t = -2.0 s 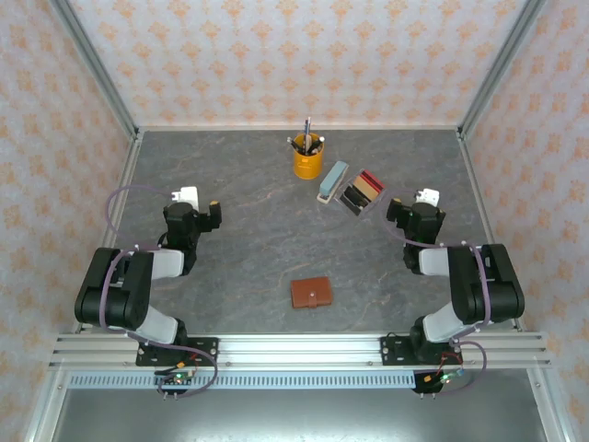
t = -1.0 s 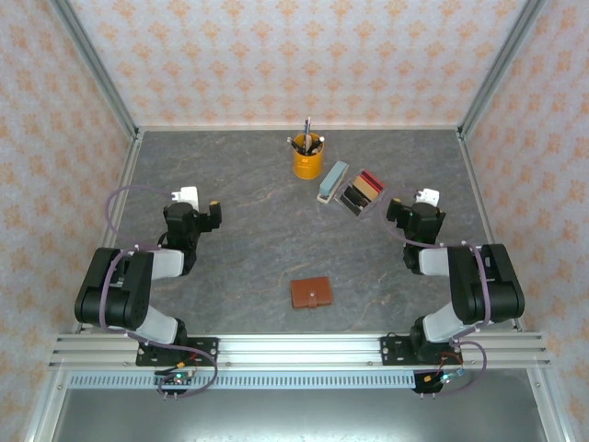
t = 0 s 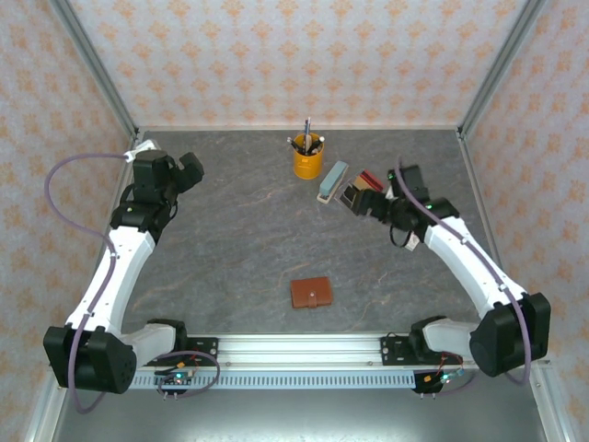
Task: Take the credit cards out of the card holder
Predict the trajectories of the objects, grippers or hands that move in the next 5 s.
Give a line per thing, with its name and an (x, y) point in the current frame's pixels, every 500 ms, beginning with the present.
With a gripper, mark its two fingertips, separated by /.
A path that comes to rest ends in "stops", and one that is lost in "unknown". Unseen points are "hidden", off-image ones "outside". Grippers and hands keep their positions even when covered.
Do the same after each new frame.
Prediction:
brown leather card holder: (311, 292) (311, 292) (311, 292) (308, 286) (300, 270) (293, 255) (292, 254) (292, 253) (290, 255) stops
robot's left gripper: (158, 179)/(189, 161) (165, 187)/(196, 171) (163, 189)/(194, 172) (163, 189)/(194, 172) (163, 189)/(194, 172) (181, 207)/(210, 192) (248, 227)/(270, 221) (281, 234)/(293, 233) (276, 250)/(284, 249) (271, 259)/(280, 257) (276, 259)/(284, 255)
robot's right gripper: (360, 203)/(389, 213) (327, 258)/(352, 260) (326, 267)/(347, 265) (322, 273)/(343, 270) (325, 289)/(344, 284) (306, 251)/(323, 245) (311, 245)/(325, 249) (306, 252)/(316, 258) (303, 246)/(310, 250) (300, 238)/(310, 241) (300, 256)/(308, 258)

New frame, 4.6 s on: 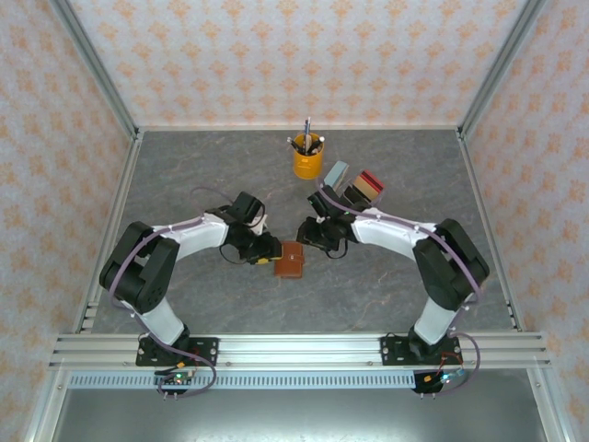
brown leather card holder: (289, 260) (290, 256) (290, 253) (291, 250) (291, 248) (291, 246) (290, 245) (289, 243) (289, 243) (287, 242) (283, 234)
robot's left gripper: (271, 260)/(281, 257) (277, 259)/(285, 255) (279, 259)/(287, 254) (285, 249)/(288, 247) (286, 244)/(288, 242) (284, 244)/(286, 243) (284, 244)/(286, 243) (283, 241)/(285, 240) (283, 240)/(285, 239) (274, 240)/(286, 234) (226, 221)/(253, 207)
robot's right gripper: (301, 240)/(312, 244) (299, 258)/(306, 260) (298, 257)/(305, 259) (299, 251)/(307, 254) (292, 239)/(301, 242) (290, 240)/(297, 243) (294, 242)/(299, 244) (309, 245)/(310, 245) (305, 243)/(311, 245) (308, 241)/(309, 241) (290, 219)/(291, 219)

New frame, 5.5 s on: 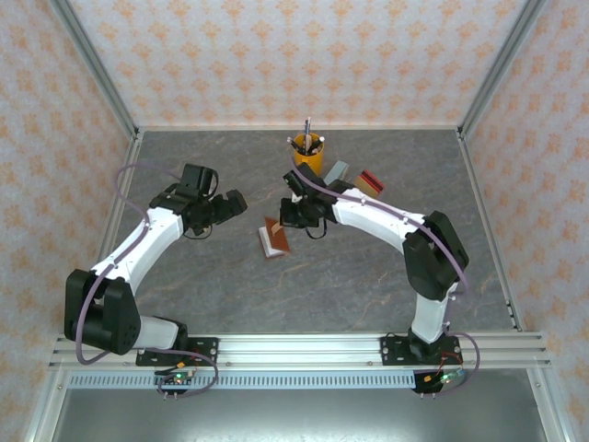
brown leather card holder: (274, 239) (281, 231) stops
robot's left gripper: (212, 222)/(240, 207) (243, 228)/(264, 216) (267, 229)/(278, 223) (282, 229)/(293, 222) (294, 231)/(304, 225) (293, 232)/(298, 229) (293, 232)/(294, 232) (280, 222)/(290, 217) (261, 223)/(276, 215) (265, 230)/(278, 224) (266, 232)/(280, 225)
robot's right gripper: (285, 221)/(285, 221) (317, 222)/(318, 222) (320, 226)/(321, 226) (319, 230)/(320, 230) (319, 232)/(321, 233) (319, 218)/(325, 220) (303, 228)/(303, 228) (305, 236)/(305, 236) stops

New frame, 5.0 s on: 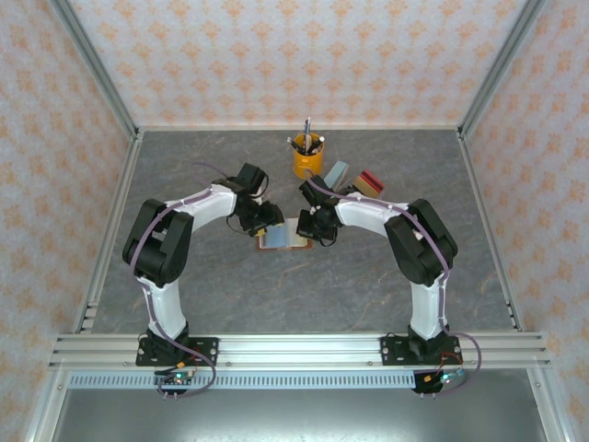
robot's left gripper: (266, 232)/(280, 225) (280, 231)/(292, 225) (289, 227)/(296, 223) (290, 230)/(294, 228) (289, 229)/(293, 226) (261, 223)/(271, 217) (256, 229)/(269, 222) (257, 231)/(272, 223) (268, 230)/(285, 224) (282, 232)/(292, 228) (291, 228)/(300, 224)

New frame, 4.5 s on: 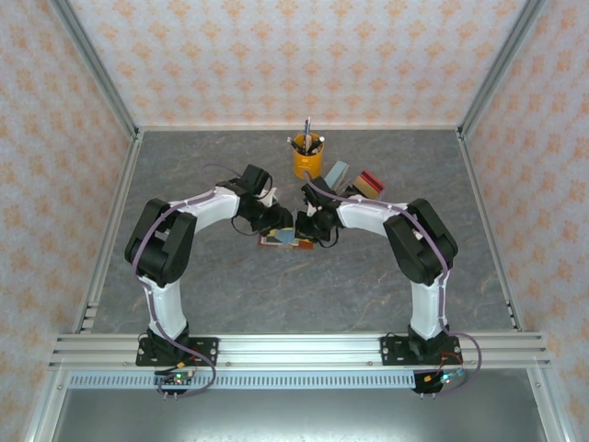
brown leather card holder: (286, 232) (293, 233) (299, 233) (299, 232) (299, 233) (298, 234) (297, 237) stops
black credit card: (277, 230) (283, 231) (289, 231) (289, 231) (289, 232) (288, 233) (285, 236) stops
robot's left gripper: (283, 232)/(292, 228) (291, 228)/(300, 224) (307, 230)/(318, 226) (311, 230)/(317, 228) (297, 224)/(298, 224) (267, 229)/(270, 227) (269, 232)/(273, 230) stops
robot's right gripper: (296, 237)/(300, 238) (306, 232)/(309, 233) (322, 226)/(326, 227) (324, 226)/(328, 227) (304, 220)/(306, 221) (296, 224)/(300, 225) (291, 231)/(294, 232) (291, 234)/(293, 235) stops

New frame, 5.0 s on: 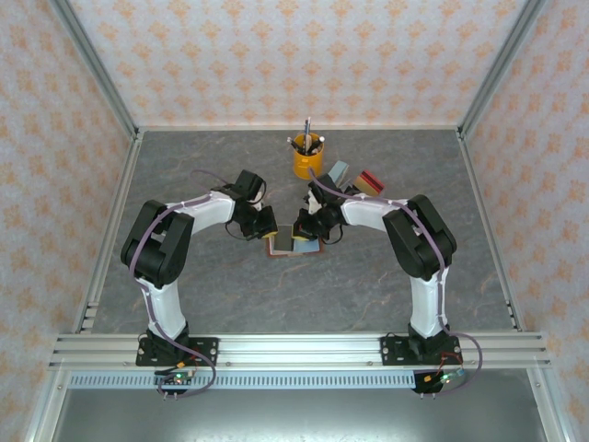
black credit card: (284, 239) (286, 239) (288, 239) (289, 238) (290, 238) (294, 238) (306, 238) (312, 223) (307, 202) (306, 190) (306, 184)
robot's left gripper: (273, 233)/(274, 232) (269, 233)/(271, 232) (278, 236)/(279, 235) (278, 236)/(279, 235) (278, 236)/(279, 235) (277, 236)/(279, 235) (276, 234)/(281, 231) (278, 223)/(292, 213) (298, 203)/(305, 192) (304, 185)/(304, 184) (303, 180)/(303, 180)
robot's right gripper: (295, 236)/(295, 237) (298, 237)/(298, 237) (298, 237)/(298, 237) (297, 234)/(301, 235) (296, 235)/(299, 236) (305, 236)/(305, 236) (313, 235)/(313, 235) (318, 220)/(318, 220) (315, 194)/(315, 194) (315, 186)/(316, 191) (311, 181)/(312, 185)

